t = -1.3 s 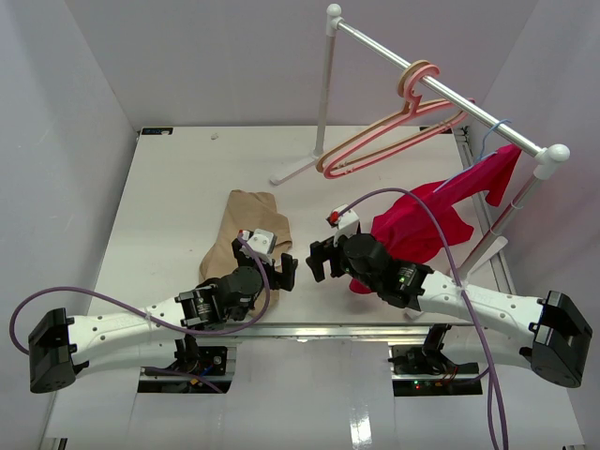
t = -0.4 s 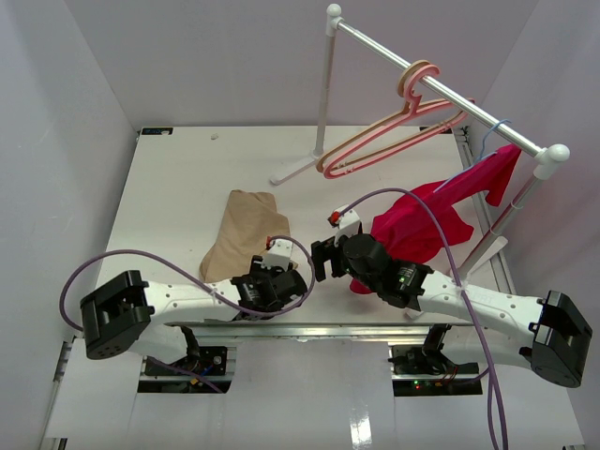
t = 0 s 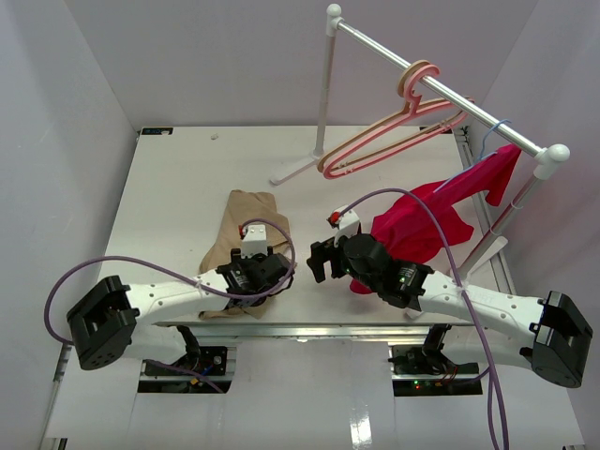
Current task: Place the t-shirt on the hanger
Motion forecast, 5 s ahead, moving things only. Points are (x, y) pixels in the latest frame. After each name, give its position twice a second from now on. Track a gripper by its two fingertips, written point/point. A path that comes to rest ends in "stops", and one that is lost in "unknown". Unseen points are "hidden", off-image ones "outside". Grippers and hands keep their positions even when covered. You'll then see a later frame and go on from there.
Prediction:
tan t-shirt: (247, 251) (247, 251) (247, 251) (247, 251) (247, 251) (248, 251) (255, 255) (259, 258) stops
pink hanger: (401, 128) (401, 128) (401, 128) (401, 128) (401, 128) (403, 128) (410, 136) (419, 143) stops
robot's left gripper: (245, 269)/(263, 268) (241, 273)/(261, 270) (246, 277)/(246, 277) (241, 268)/(241, 268) (242, 271)/(242, 271) (242, 272)/(242, 272) (246, 270)/(246, 270) (248, 265)/(267, 263) (244, 272)/(254, 272) (238, 266)/(248, 265) (243, 270)/(252, 270)
robot's right gripper: (308, 261)/(334, 247) (307, 262)/(333, 248) (307, 263)/(333, 248) (272, 250)/(297, 232) (266, 260)/(284, 244) (280, 245)/(280, 244) (297, 225)/(298, 225) (296, 233)/(296, 233) (298, 231)/(299, 231) stops

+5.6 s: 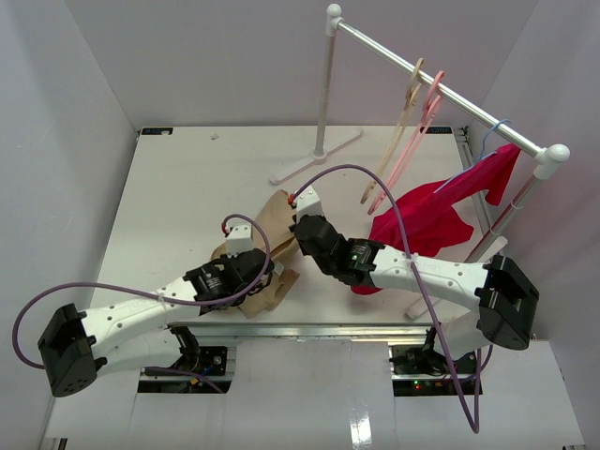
tan t-shirt: (261, 257) (261, 257) (262, 256) (263, 255) (262, 257) (249, 259) stops
robot's left gripper: (250, 271)/(250, 271) (251, 269)/(251, 269) (253, 254)/(253, 254) (252, 254)/(252, 254) (247, 255)/(247, 255) (235, 216)/(239, 214) (240, 230)/(252, 226) (240, 240)/(253, 235) (259, 250)/(274, 245) (245, 254)/(256, 250) (242, 252)/(242, 252)
robot's right gripper: (304, 227)/(304, 227) (307, 227)/(308, 227) (292, 241)/(310, 228) (267, 260)/(276, 244) (269, 238)/(269, 238) (263, 206)/(263, 206) (262, 212)/(263, 212) (263, 213)/(263, 213) (262, 214)/(262, 214) (264, 214)/(264, 214) (267, 214)/(268, 214)

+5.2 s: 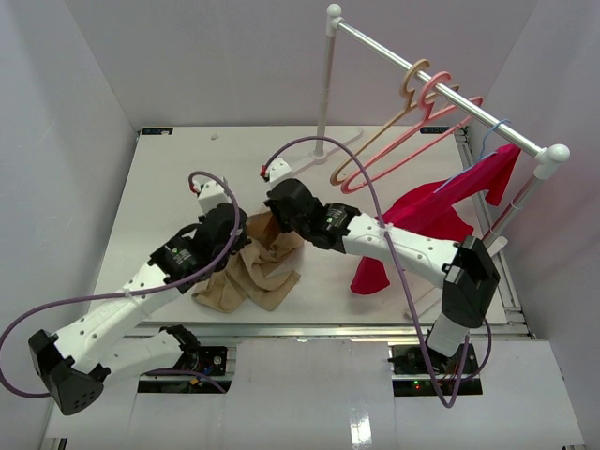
tan t-shirt: (250, 260) (255, 253) (262, 258) (268, 252) stops
robot's left gripper: (239, 226)/(239, 226) (246, 232)/(246, 232) (249, 250)/(249, 250) (254, 251)/(254, 251) stops
robot's right gripper: (280, 211)/(280, 211) (284, 210)/(284, 210) (272, 194)/(297, 182) (304, 142)/(344, 140) (372, 147)/(409, 157) (380, 157)/(406, 165) (394, 157)/(398, 158) (401, 149)/(403, 150) (406, 153)/(408, 154) (405, 154)/(407, 154) (409, 160)/(411, 160)

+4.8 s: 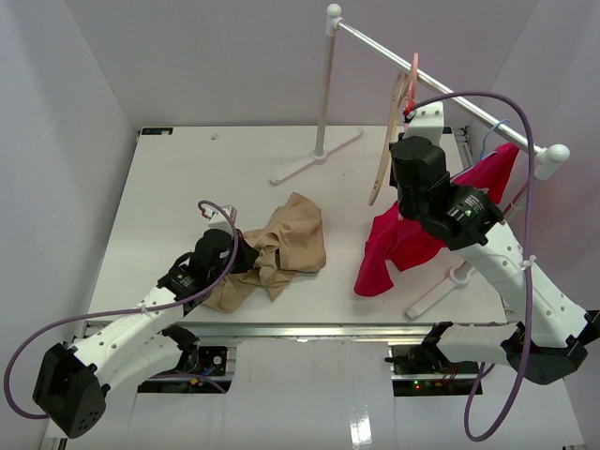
tan t-shirt: (268, 252) (268, 252) (268, 252) (268, 252) (266, 252) (262, 252) (262, 252) (260, 252) (255, 250) (237, 244) (219, 228)
pink hanger: (409, 136) (409, 139) (388, 163) (368, 189) (339, 207) (329, 241) (331, 247) (325, 247) (317, 246) (298, 241) (290, 231)
beige hanger: (394, 127) (392, 128) (381, 118) (381, 108) (380, 114) (384, 109) (374, 115) (378, 119) (380, 122) stops
robot's left gripper: (256, 252)/(256, 252) (256, 252)/(256, 252) (256, 253)/(256, 253) (259, 240)/(259, 240) (250, 232)/(250, 232) (238, 225)/(238, 225) (236, 223)/(236, 223) (240, 221)/(240, 221) (244, 211)/(244, 211) (263, 198)/(263, 198) (274, 203)/(274, 203)
robot's right gripper: (406, 157)/(408, 157) (410, 158)/(412, 158) (391, 175)/(393, 175) (379, 203)/(381, 202) (358, 223)/(359, 222) (358, 258)/(359, 257) (361, 265)/(362, 264) (353, 266)/(354, 265) (344, 263)/(345, 262) (326, 258)/(326, 256) (315, 249)/(316, 247)

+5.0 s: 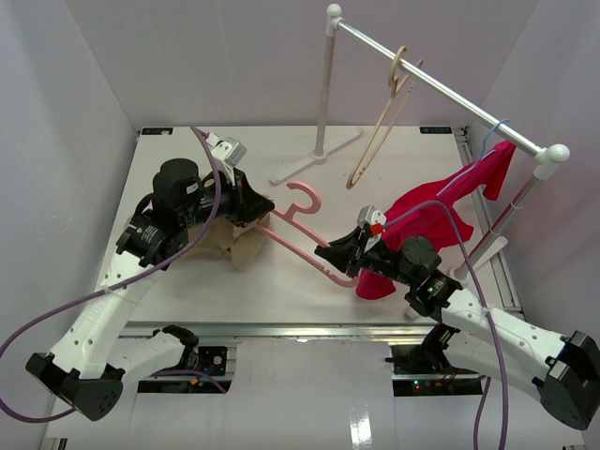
tan t-shirt: (217, 227) (221, 217) (236, 217) (228, 230) (227, 239) (228, 244) (227, 251) (217, 270) (220, 277) (224, 281) (225, 282)
pink hanger: (290, 231) (295, 230) (308, 234) (308, 242) (301, 245) (297, 248) (295, 249) (299, 249) (290, 251) (283, 248) (275, 242)
robot's left gripper: (274, 205)/(274, 205) (254, 206)/(268, 212) (217, 177)/(232, 188) (257, 169)/(263, 188) (262, 188)/(265, 207) (257, 204)/(261, 224) (256, 238)/(256, 238) (268, 236)/(268, 237) (285, 251)/(285, 251) (285, 250)/(285, 251) (282, 246)/(282, 247)
robot's right gripper: (315, 248)/(315, 247) (318, 247)/(319, 245) (332, 255)/(333, 254) (328, 262)/(329, 261) (327, 266)/(328, 265) (325, 268)/(325, 266) (327, 267)/(327, 266) (327, 259)/(327, 257) (321, 261)/(321, 259) (321, 256)/(322, 255) (320, 249)/(322, 244)

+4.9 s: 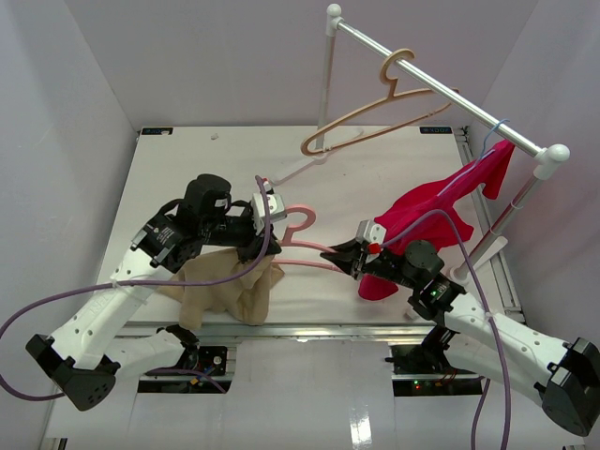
tan t-shirt: (225, 282) (226, 280) (227, 282) (228, 288) (231, 296) (235, 302) (236, 302) (237, 300) (238, 299) (240, 294) (244, 284)
pink hanger: (279, 247) (263, 228) (253, 219) (257, 229) (269, 254) (283, 272) (287, 264) (288, 255) (288, 251) (281, 249) (263, 245)
red shirt on blue hanger: (434, 213) (434, 213) (434, 212) (434, 210) (440, 208) (443, 204) (444, 205) stops
robot's left gripper: (282, 248)/(283, 249) (265, 222)/(266, 223) (247, 216)/(248, 217) (244, 225)/(245, 226) (260, 260)/(260, 261) (270, 278)/(270, 280) (277, 265)/(277, 266) (281, 252)/(281, 254) (281, 251)/(281, 253) (267, 246)/(267, 248) (244, 246)/(244, 248)
robot's right gripper: (319, 251)/(320, 249) (328, 218)/(346, 196) (304, 215)/(305, 213) (274, 274)/(282, 257) (296, 230)/(296, 230) (301, 240)/(308, 232) (323, 251)/(328, 241) (311, 288)/(314, 275) (301, 305)/(305, 291) (301, 272)/(301, 272) (329, 210)/(329, 210)

